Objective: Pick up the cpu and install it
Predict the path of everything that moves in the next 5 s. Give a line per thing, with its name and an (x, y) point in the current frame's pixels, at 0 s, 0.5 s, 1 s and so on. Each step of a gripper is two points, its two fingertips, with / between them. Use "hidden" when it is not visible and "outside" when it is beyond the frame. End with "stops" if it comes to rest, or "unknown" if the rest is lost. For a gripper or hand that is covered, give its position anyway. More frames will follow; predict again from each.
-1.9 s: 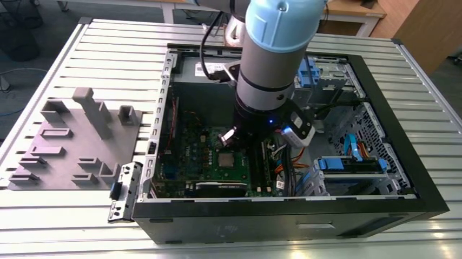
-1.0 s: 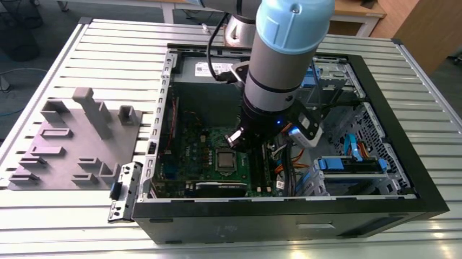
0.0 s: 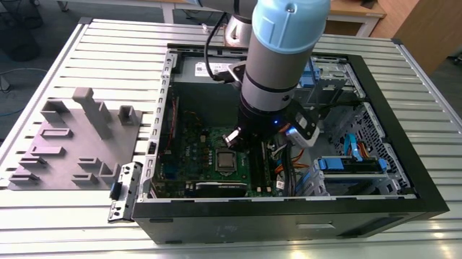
gripper: (252, 156)/(252, 156) (249, 156)/(248, 156) (248, 154)/(247, 154) (247, 152)/(247, 152) (247, 150)/(246, 150) (246, 148)/(246, 148) (245, 145)/(245, 145) (245, 143)/(245, 143) (245, 143)/(245, 143) (242, 145)/(242, 145) (240, 149)/(240, 150)

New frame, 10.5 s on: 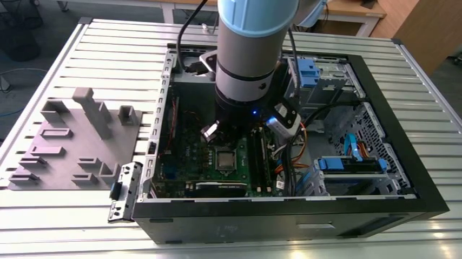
gripper: (234, 149)/(234, 149) (234, 143)/(234, 143) (235, 139)/(234, 139) (235, 135)/(235, 135) (236, 133)/(236, 133) (238, 130)/(237, 130) (240, 128)/(240, 128) (244, 128)/(244, 128) (247, 126)/(247, 126) stops

